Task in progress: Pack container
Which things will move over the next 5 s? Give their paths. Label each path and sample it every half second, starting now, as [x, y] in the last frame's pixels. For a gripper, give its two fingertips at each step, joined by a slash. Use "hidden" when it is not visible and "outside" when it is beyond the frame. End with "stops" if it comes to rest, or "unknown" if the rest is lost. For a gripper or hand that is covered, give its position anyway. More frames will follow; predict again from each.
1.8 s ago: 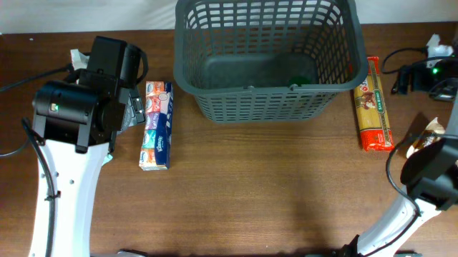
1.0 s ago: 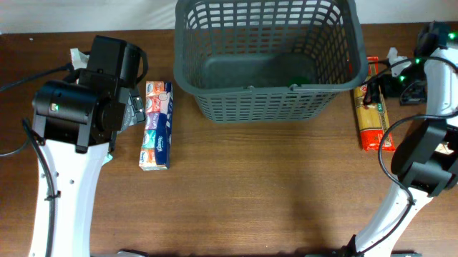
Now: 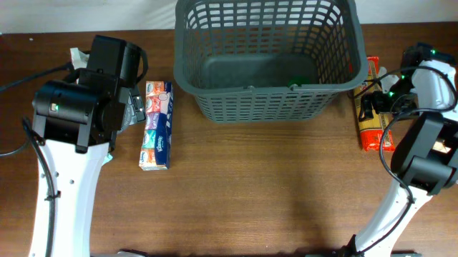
red and yellow spaghetti pack: [373, 104] [373, 104] [373, 104] [373, 104] [394, 74] [415, 43] [411, 20] [364, 7] [314, 9] [297, 23] [291, 32]
robot's right gripper: [361, 119]/[392, 119] [360, 120]/[391, 120] [356, 127]/[386, 128] [359, 126]/[381, 127] [369, 121]/[371, 121] [400, 72]/[402, 73] [421, 23]/[423, 23] [363, 4]/[365, 4] [307, 8]/[309, 7] [291, 39]/[293, 39] [290, 55]/[291, 55]

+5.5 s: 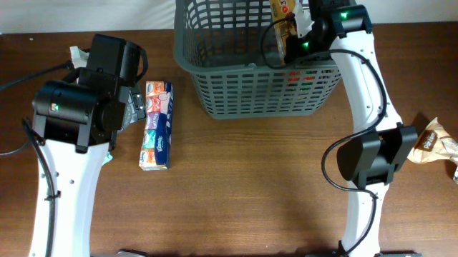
red and yellow spaghetti pack: [289, 34] [284, 50] [266, 74] [257, 82] stops
grey plastic basket: [270, 46] [271, 53] [272, 57] stops
robot's left gripper: [71, 115]/[122, 103] [71, 115]/[122, 103] [71, 116]/[122, 104] [70, 119]/[122, 107] [70, 119]/[122, 107] [73, 121]/[125, 110] [74, 122]/[126, 110] [81, 123]/[132, 112] [82, 120]/[132, 108] [82, 120]/[132, 108] [83, 115]/[133, 103]
robot's right gripper: [289, 59]/[291, 59] [286, 63]/[295, 62] [281, 37]/[311, 33] [317, 27]/[362, 20] [434, 21]/outside outside outside outside outside [457, 142]/[452, 169] [449, 147]/[447, 173]

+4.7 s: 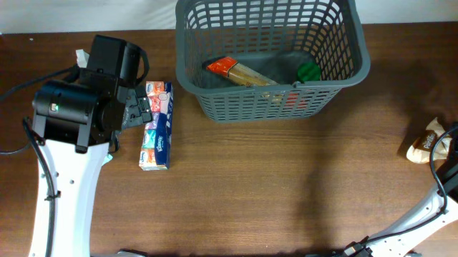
beige and brown snack bag: [439, 148] [438, 148] [437, 149] [435, 150] [449, 47] [342, 21] [303, 46] [278, 63] [275, 66] stops
robot's right gripper: [453, 145]/[449, 172] [448, 147]/[448, 173] [439, 157]/[441, 164] [433, 153]/[434, 153] outside outside [291, 18]/[292, 18] [283, 35]/[290, 35] [276, 27]/[300, 27] outside outside

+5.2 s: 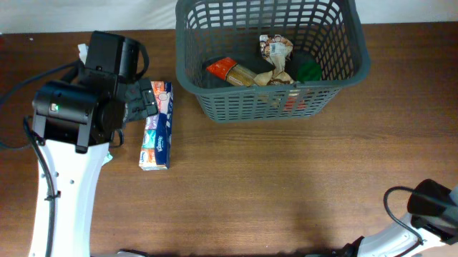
blue Kleenex tissue multipack: [156, 126] [156, 126] [156, 126] [156, 126] [156, 126] [156, 126] [156, 126] [135, 93] [113, 58] [173, 33] [235, 44]
robot's left gripper: [91, 110]/[140, 98] [129, 93]/[173, 90] [137, 96]/[174, 94] [128, 102]/[163, 97] [137, 118]/[171, 116] [140, 133]/[173, 130] [148, 130]/[172, 128] [157, 130]/[161, 130] [101, 71]/[106, 70] outside [240, 24]/[245, 25]
robot's right gripper: outside outside stops

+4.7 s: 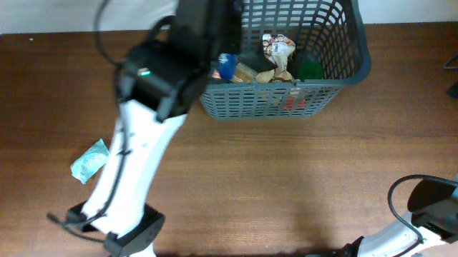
blue Kleenex tissue multipack: [225, 37] [245, 50] [246, 58] [247, 62] stops
robot's left gripper: [216, 9]/[223, 10] [240, 25]/[248, 26] [209, 25]/[251, 30] [128, 32]/[178, 23] [65, 85]/[97, 46] [88, 131]/[82, 91] [96, 174]/[81, 146] [92, 185]/[77, 158] [89, 174]/[74, 146] [95, 176]/[79, 150] [98, 178]/[83, 153]

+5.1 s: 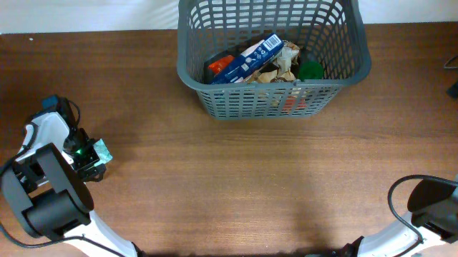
small mint-green packet: [92, 161] [93, 160] [90, 130] hidden hidden [249, 23] [246, 39] [245, 47] stops
robot's left gripper: [98, 178]/[83, 153] [93, 168]/[90, 163] [96, 140]/[96, 139] outside outside [249, 4]/[250, 4] [243, 32]/[249, 32] [225, 35]/[256, 33] [126, 13]/[175, 4] [95, 66]/[147, 56] [48, 161]/[109, 148]

